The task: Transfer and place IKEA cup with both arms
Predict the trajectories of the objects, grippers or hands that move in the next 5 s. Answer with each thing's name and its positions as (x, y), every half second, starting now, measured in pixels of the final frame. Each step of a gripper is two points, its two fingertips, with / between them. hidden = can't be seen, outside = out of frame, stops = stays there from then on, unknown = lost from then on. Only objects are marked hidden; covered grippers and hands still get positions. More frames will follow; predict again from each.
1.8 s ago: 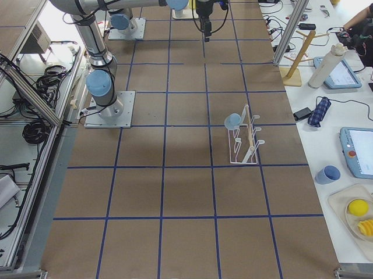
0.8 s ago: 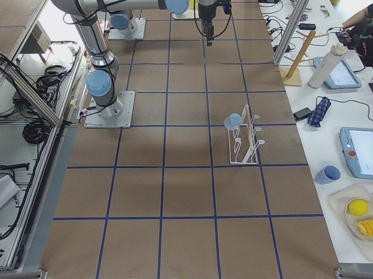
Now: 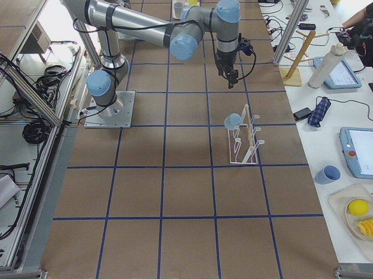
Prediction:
robot's left gripper: outside outside outside outside outside/(190, 0) outside (195, 0)/outside (196, 1)/outside (196, 1)/outside (194, 4)/outside (195, 4)/outside
robot's right gripper: (222, 77)/(232, 89) (222, 96)/(238, 103) (227, 110)/(245, 113) (227, 116)/(245, 120) (227, 117)/(244, 121) (227, 117)/(243, 121) (230, 115)/(243, 118) (227, 105)/(241, 107) (216, 83)/(227, 89) (212, 54)/(218, 66) (207, 30)/(207, 43)

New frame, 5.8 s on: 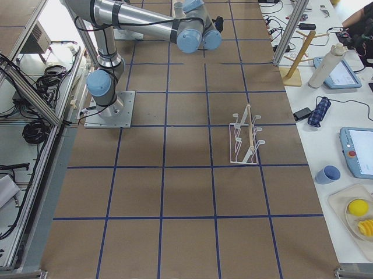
robot's left gripper: (196, 9)/outside (194, 10)/outside (192, 10)/outside (192, 7)/outside (193, 5)/outside (194, 1)/outside (194, 0)/outside outside (203, 5)/(203, 4) (208, 6)/(208, 5) (205, 0)/(206, 0)
robot's right gripper: (195, 9)/(193, 22) (193, 2)/(191, 14) (193, 1)/(191, 14) (193, 1)/(191, 14) (193, 1)/(191, 14) (193, 1)/(191, 14) outside/(191, 17) outside/(193, 17) (191, 5)/(191, 23) (189, 30)/(193, 47) (193, 47)/(199, 61)

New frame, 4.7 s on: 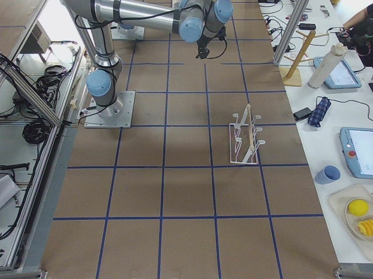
robot's left gripper: (209, 3)/(210, 3) outside outside (199, 5)/(199, 6) (197, 9)/(197, 9) (196, 11)/(196, 12) (196, 6)/(196, 12) outside outside outside outside
robot's right gripper: (190, 39)/(196, 55) (194, 48)/(202, 61) (198, 40)/(204, 51) (206, 35)/(210, 45) (210, 32)/(213, 42) (205, 32)/(207, 43) stops

